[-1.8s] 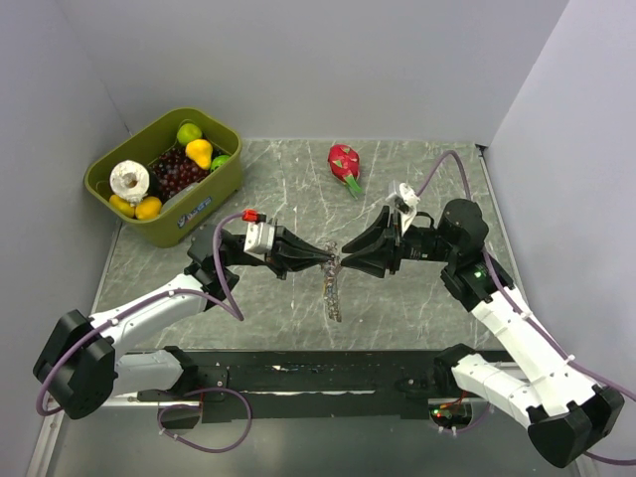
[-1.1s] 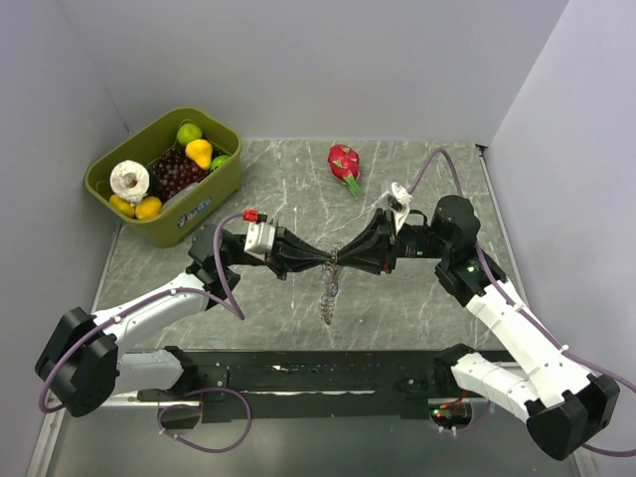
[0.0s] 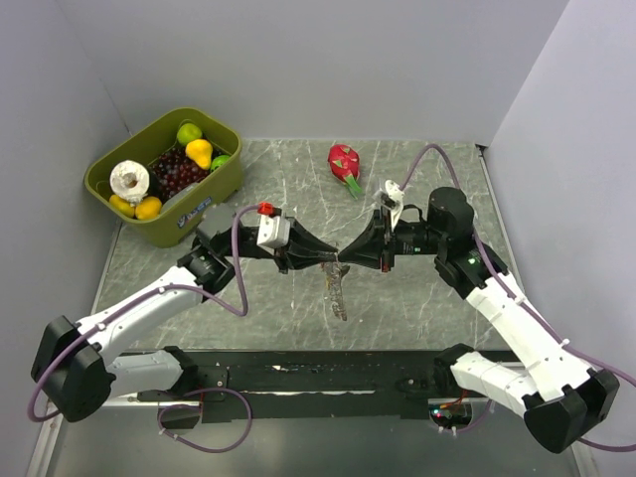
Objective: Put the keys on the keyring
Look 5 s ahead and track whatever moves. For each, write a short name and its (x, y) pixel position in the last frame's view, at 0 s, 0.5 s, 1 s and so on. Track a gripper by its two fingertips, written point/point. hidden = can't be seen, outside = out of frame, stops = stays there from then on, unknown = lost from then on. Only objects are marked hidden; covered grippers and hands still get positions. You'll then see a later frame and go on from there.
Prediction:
metal keyring disc with keys: (335, 281) (331, 281) (323, 289) (326, 289) (324, 289) (324, 288) (330, 283) (334, 276) (330, 271) (330, 274) (330, 278)
robot's left gripper: (336, 251)/(336, 257) (332, 229)/(332, 250) (331, 247)/(328, 262) (330, 256)/(328, 266) (331, 259)/(330, 266) (330, 264)/(330, 264) (331, 260)/(331, 260) (331, 250)/(331, 250) stops
robot's right gripper: (337, 256)/(337, 256) (337, 255)/(337, 255) (330, 264)/(330, 264) (330, 264)/(330, 264) (330, 264)/(330, 264) (331, 264)/(331, 264) (334, 255)/(341, 239) (339, 259)/(343, 243) (341, 260)/(343, 244) (340, 262)/(341, 250) (339, 260)/(339, 253)

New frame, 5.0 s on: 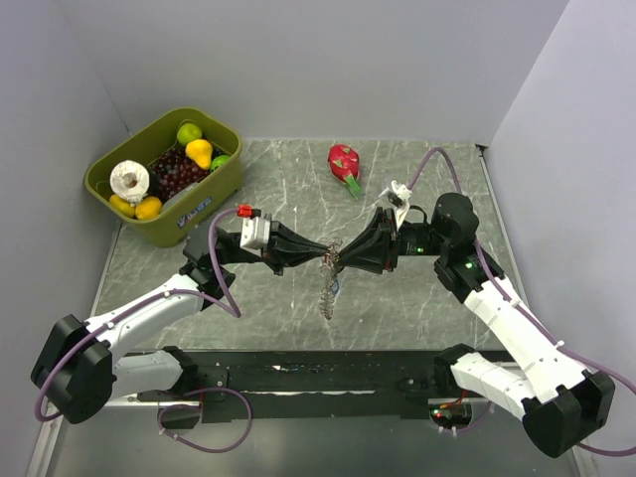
robot's left gripper: (329, 250)/(329, 250) (329, 250)/(329, 250) (329, 250)/(329, 250) (329, 252)/(329, 252) (328, 254)/(328, 254) (326, 255)/(326, 255) (325, 257)/(325, 257) (326, 256)/(326, 256) (327, 255)/(327, 255) (327, 241)/(327, 253) (327, 233)/(325, 250)
robot's right gripper: (339, 260)/(339, 253) (338, 260)/(338, 260) (338, 261)/(338, 261) (338, 263)/(338, 263) (333, 266)/(333, 266) (339, 265)/(339, 251) (337, 261)/(337, 246) (331, 260)/(331, 248) (328, 255)/(328, 255) (331, 251)/(331, 251) (331, 259)/(331, 259)

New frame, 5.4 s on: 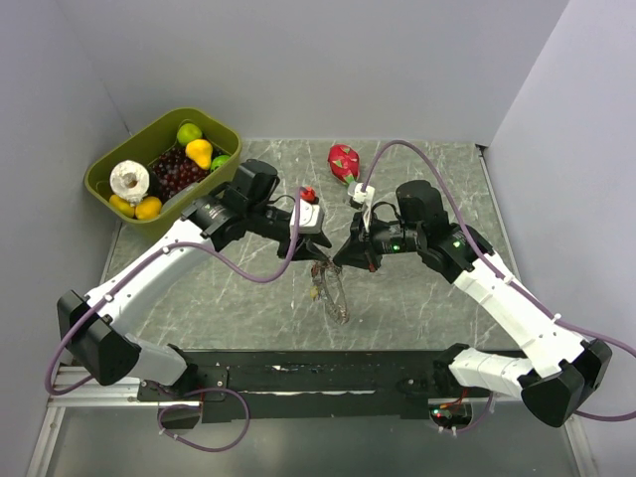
metal keyring disc with keys: (330, 288) (330, 287) (335, 282) (336, 283) (336, 283) (336, 280) (336, 275) (336, 272) (335, 272) (334, 270) (332, 267)
robot's left gripper: (331, 247)/(328, 259) (334, 254)/(332, 259) (335, 255)/(333, 261) (334, 260)/(334, 260) (335, 261)/(335, 261) (334, 261)/(334, 261) (327, 254)/(327, 254) (328, 252)/(328, 252) (328, 252)/(328, 252) (327, 250)/(327, 250) (324, 245)/(324, 245)
robot's right gripper: (332, 260)/(332, 260) (332, 260)/(332, 260) (333, 259)/(333, 259) (334, 260)/(334, 260) (334, 261)/(334, 261) (336, 252)/(343, 233) (340, 244)/(347, 229) (334, 242)/(339, 233) (329, 242)/(331, 239) stops

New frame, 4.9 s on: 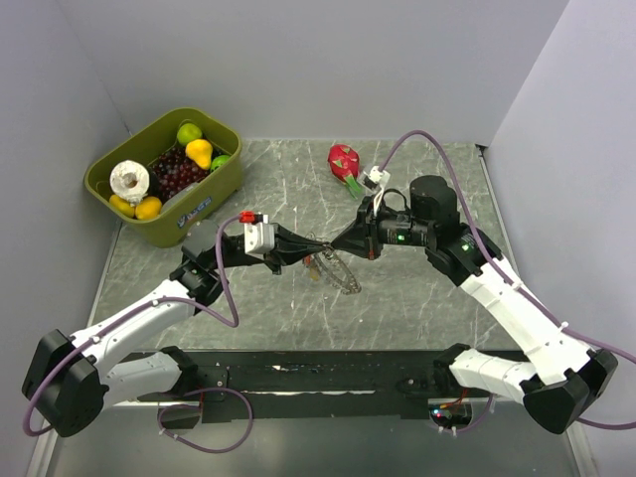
metal keyring disc with keys: (333, 266) (332, 267) (333, 266) (332, 270) (333, 273) (334, 273) (331, 272) (333, 273) (334, 277) (335, 282) (336, 286)
robot's left gripper: (325, 246)/(325, 246) (325, 244)/(325, 244) (326, 243)/(326, 243) (326, 246)/(326, 246) (327, 251)/(327, 251) (328, 251)/(328, 251) (327, 250)/(327, 250) (329, 243)/(329, 248) (326, 228)/(324, 247) (331, 255)/(328, 267) (335, 261)/(334, 263)
robot's right gripper: (331, 243)/(332, 243) (331, 245)/(331, 245) (341, 239)/(345, 233) (338, 254)/(342, 239) (334, 259)/(335, 243) (327, 255)/(329, 245) (328, 251)/(328, 251) (331, 251)/(331, 251) (334, 260)/(334, 260) stops

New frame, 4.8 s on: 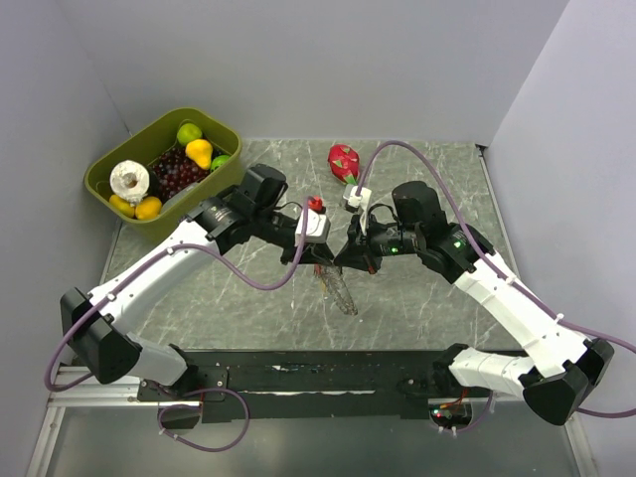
robot's right gripper: (334, 261)/(334, 261) (335, 263)/(335, 263) (337, 262)/(345, 242) (342, 255)/(351, 236) (339, 255)/(346, 240) (339, 258)/(342, 250) (339, 260)/(339, 260) (339, 260)/(339, 260) (343, 259)/(343, 259) (353, 260)/(372, 233) (357, 255)/(380, 226)

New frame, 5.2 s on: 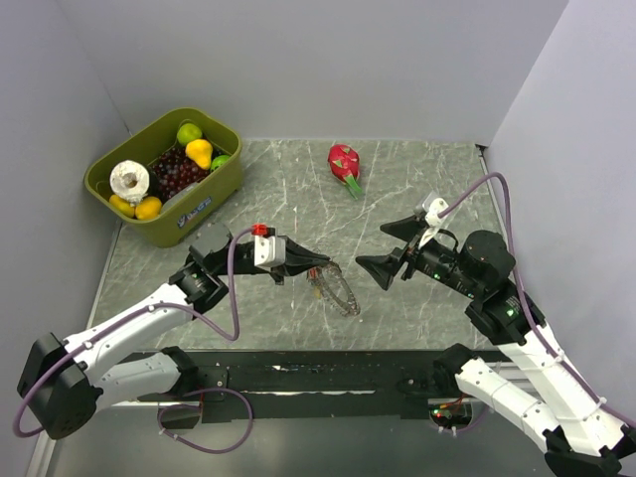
metal keyring disc with keys: (335, 286) (347, 255) (358, 229) (364, 238) (360, 263) (357, 274) stops
robot's left gripper: (329, 260)/(329, 260) (344, 231)/(344, 231) (361, 193)/(361, 193) (353, 238)/(353, 238) (347, 271)/(347, 271) (335, 268)/(347, 287) (311, 249)/(334, 274) (279, 243)/(306, 259) (275, 242)/(304, 258) (269, 241)/(301, 248) (278, 242)/(307, 248)
robot's right gripper: (357, 255)/(380, 226) (351, 252)/(374, 224) (353, 248)/(377, 222) (356, 248)/(381, 223) (355, 251)/(379, 225) (353, 254)/(376, 229) (349, 253)/(371, 228) (346, 252)/(368, 227) (343, 251)/(364, 227) (352, 229)/(380, 215) (377, 226)/(406, 224)

